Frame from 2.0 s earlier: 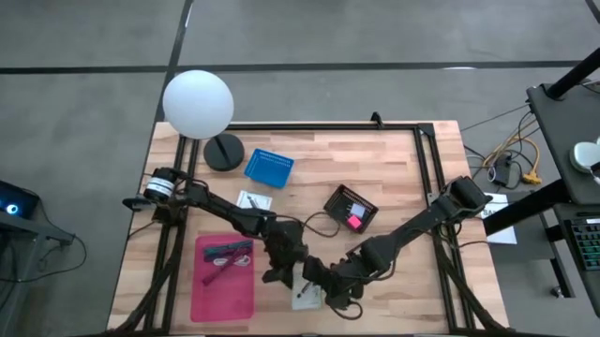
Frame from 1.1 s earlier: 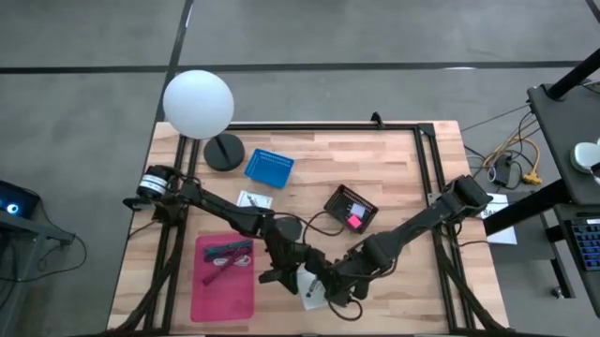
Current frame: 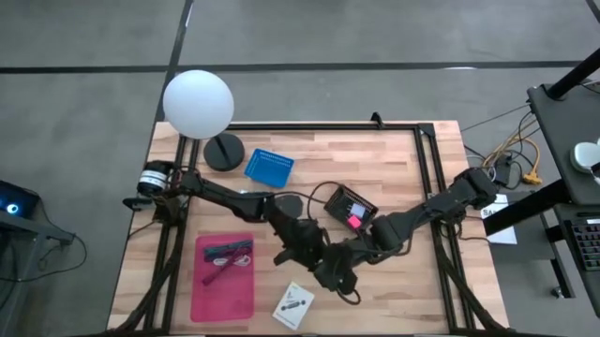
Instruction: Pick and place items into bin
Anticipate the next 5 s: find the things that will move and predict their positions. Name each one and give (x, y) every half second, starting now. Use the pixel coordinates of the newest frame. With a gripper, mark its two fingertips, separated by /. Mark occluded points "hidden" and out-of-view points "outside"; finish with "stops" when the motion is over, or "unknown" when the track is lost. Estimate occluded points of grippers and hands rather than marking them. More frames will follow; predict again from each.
robot's left gripper: (315, 269)/(315, 269) (307, 265)/(307, 265) (301, 248)/(301, 248) (279, 276)/(279, 276) (273, 284)/(273, 284) (270, 282)/(270, 282) (262, 275)/(262, 275) (259, 264)/(259, 264) stops
robot's right gripper: (307, 267)/(304, 263) (321, 267)/(320, 265) (322, 266)/(322, 266) (314, 287)/(314, 283) (312, 321)/(305, 307) (312, 311)/(302, 299) (295, 297)/(285, 286) (290, 300)/(279, 289) (286, 299)/(276, 289) (306, 287)/(300, 276) (314, 277)/(313, 263)

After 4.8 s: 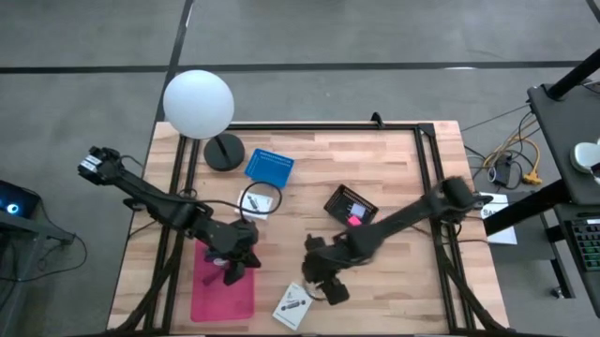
robot's left gripper: (260, 266)/(260, 266) (270, 272)/(270, 272) (289, 286)/(292, 291) (289, 294)/(294, 298) (284, 290)/(289, 294) (284, 289)/(292, 297) (287, 289)/(296, 296) (286, 288)/(295, 297) (280, 289)/(289, 298) stops
robot's right gripper: (317, 290)/(311, 276) (339, 243)/(342, 233) (355, 231)/(357, 223) (358, 229)/(359, 221) stops

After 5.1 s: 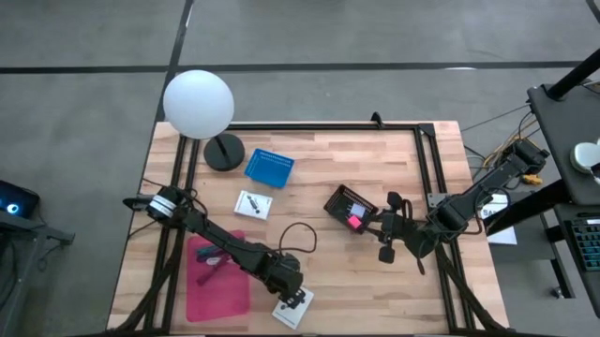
white product box: (292, 305) (292, 307) (294, 306) (307, 277) (317, 249) (319, 234) (317, 219) (306, 196) (288, 177) (273, 163) (265, 168)
robot's left gripper: (284, 293)/(289, 298) (286, 295)/(286, 295) (289, 295)/(289, 295) (304, 275)/(304, 275) (312, 231)/(312, 231) (314, 219)/(314, 219) (311, 206)/(311, 206) (302, 184)/(302, 184) (293, 164)/(293, 164) (278, 147)/(278, 147) (273, 153)/(273, 153)
robot's right gripper: (361, 226)/(361, 221) (361, 226)/(361, 221) (361, 226)/(361, 222) (361, 226)/(362, 221) (365, 218)/(367, 210) (354, 222)/(357, 209) (350, 214)/(353, 204) (349, 206)/(353, 196) (355, 174)/(363, 169) (359, 166)/(369, 162) (360, 166)/(369, 162)

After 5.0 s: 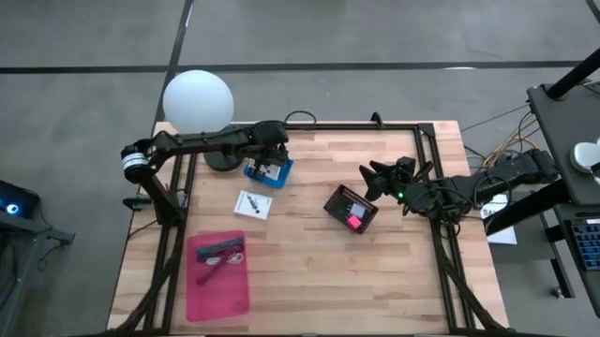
robot's left gripper: (273, 153)/(273, 153) (273, 155)/(273, 155) (274, 154)/(272, 160) (278, 147)/(280, 156) (257, 177)/(259, 186) (254, 184)/(253, 193) (252, 188)/(250, 197) (252, 187)/(251, 196) (252, 193)/(250, 201) (251, 198)/(250, 201) (251, 200)/(251, 200)
robot's right gripper: (360, 166)/(369, 162) (360, 166)/(369, 162) (360, 166)/(368, 162) (359, 168)/(368, 162) (355, 179)/(363, 166) stops

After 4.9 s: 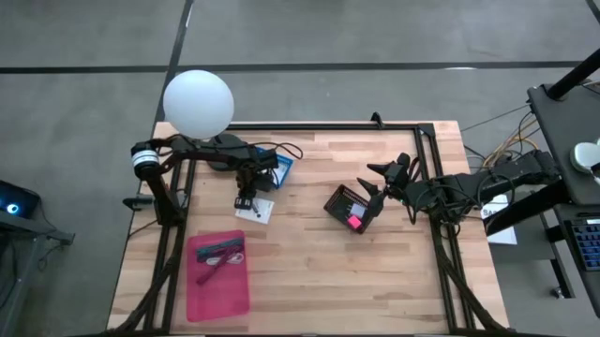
robot's right gripper: (357, 178)/(365, 166) (357, 178)/(365, 166) (357, 178)/(365, 166) (357, 178)/(365, 166) (357, 178)/(365, 166) (357, 178)/(365, 166) (357, 178)/(365, 166) (357, 178)/(365, 166) (357, 178)/(365, 166) (357, 178)/(365, 167) (344, 196)/(351, 187)

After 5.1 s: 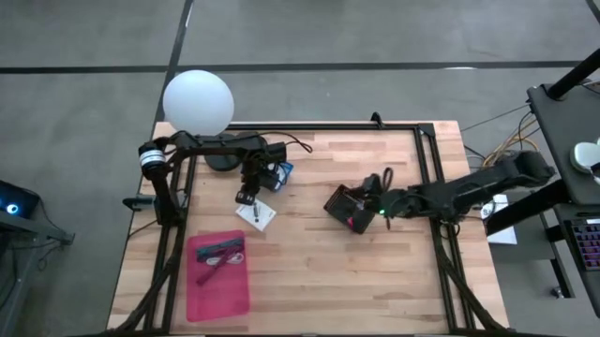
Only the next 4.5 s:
robot's left gripper: (254, 195)/(254, 195) (246, 198)/(246, 198) (240, 204)/(240, 204) (241, 200)/(241, 201) (242, 196)/(242, 196) (243, 200)/(243, 200) (243, 203)/(243, 203) (243, 207)/(243, 207) (244, 212)/(244, 212) (245, 212)/(245, 212)
robot's right gripper: (337, 202)/(343, 192) (299, 216)/(303, 203) (284, 222)/(285, 207) (276, 228)/(273, 215) (273, 228)/(268, 216) (273, 228)/(268, 216) (274, 228)/(268, 217) (274, 225)/(267, 214) (279, 228)/(272, 219) (274, 226)/(266, 217)

